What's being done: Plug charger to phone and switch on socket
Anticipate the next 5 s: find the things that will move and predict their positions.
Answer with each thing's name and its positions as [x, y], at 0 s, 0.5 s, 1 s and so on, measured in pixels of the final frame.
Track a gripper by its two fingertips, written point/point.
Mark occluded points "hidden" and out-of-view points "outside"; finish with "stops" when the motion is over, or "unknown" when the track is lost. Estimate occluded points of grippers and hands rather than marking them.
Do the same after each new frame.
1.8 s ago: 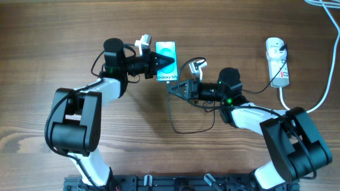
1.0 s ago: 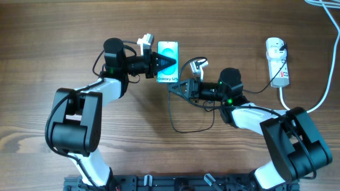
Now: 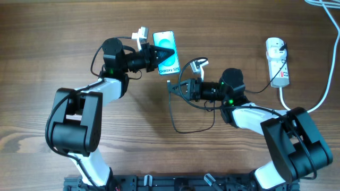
robot's left gripper: [173, 52]/[173, 52] [174, 55]/[174, 54] [174, 56]/[174, 56] [174, 56]/[174, 56] [174, 57]/[174, 56] stops

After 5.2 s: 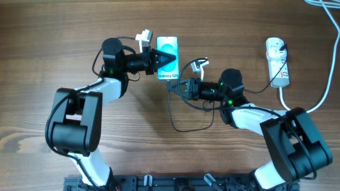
Galaxy S25 phone: [167, 58] [167, 57] [168, 56] [168, 56] [169, 57] [167, 61] [168, 65] [171, 66] [169, 66] [166, 72] [165, 76]
robot's left gripper: [175, 59]/[175, 59] [175, 58]/[175, 58] [176, 58]/[176, 58] [176, 58]/[176, 58] [176, 58]/[176, 57] [174, 61]/[174, 61] [177, 73]/[177, 73] [175, 67]/[176, 67] [173, 72]/[173, 72] [167, 76]/[174, 73] [158, 78]/[176, 70]
robot's right gripper: [169, 86]/[169, 86] [169, 85]/[169, 85] [170, 84]/[170, 84] [170, 84]/[170, 84] [171, 84]/[171, 84] [178, 78]/[180, 76] [189, 97]/[201, 92] [195, 102]/[209, 96] stops

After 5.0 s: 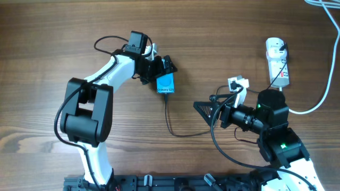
robot's left gripper: [157, 78]/[175, 71] [141, 84]/[161, 75] [124, 58]/[150, 49] [124, 83]/[155, 92] [121, 90]/[152, 102] [121, 90]/[152, 102] [121, 90]/[152, 102] [121, 90]/[152, 102] [107, 94]/[140, 105] [76, 116]/[111, 120] [81, 101]/[111, 103]
robot's right gripper: [195, 104]/[210, 98] [195, 105]/[211, 100] [200, 102]/[219, 98] [212, 105]/[236, 101] [241, 130]/[269, 121] [266, 156]/[298, 147] stops

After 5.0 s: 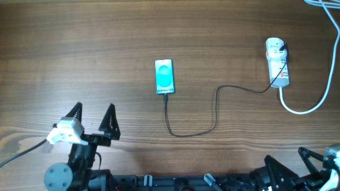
robot's left gripper: [81, 102]/[111, 104] [84, 95]/[110, 95] [84, 99]/[107, 95] [87, 106]/[109, 99] [76, 101]/[100, 94] [82, 101]/[106, 95] [91, 105]/[114, 99] stops

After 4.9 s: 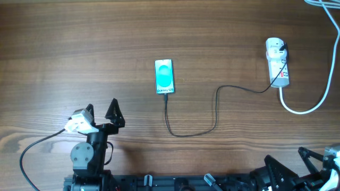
robot's right gripper: [266, 157]/[299, 149] [266, 157]/[299, 149] [266, 157]/[299, 149] [266, 157]/[299, 149] [265, 131]/[301, 123] [239, 100]/[273, 91] [232, 101]/[262, 92] [233, 101]/[263, 92] [229, 104]/[257, 97] [231, 102]/[255, 96] [235, 91]/[256, 94]

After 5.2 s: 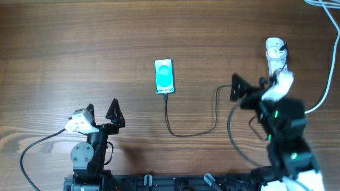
robot's right gripper: [236, 72]/[262, 76] [308, 32]/[335, 48] [329, 55]/[329, 55] [302, 61]/[302, 61] [287, 54]/[287, 54] [287, 58]/[287, 58] [285, 59]/[285, 60] [283, 62]/[283, 62] [278, 62]/[279, 62] [276, 62]/[277, 62] [290, 58]/[290, 58]

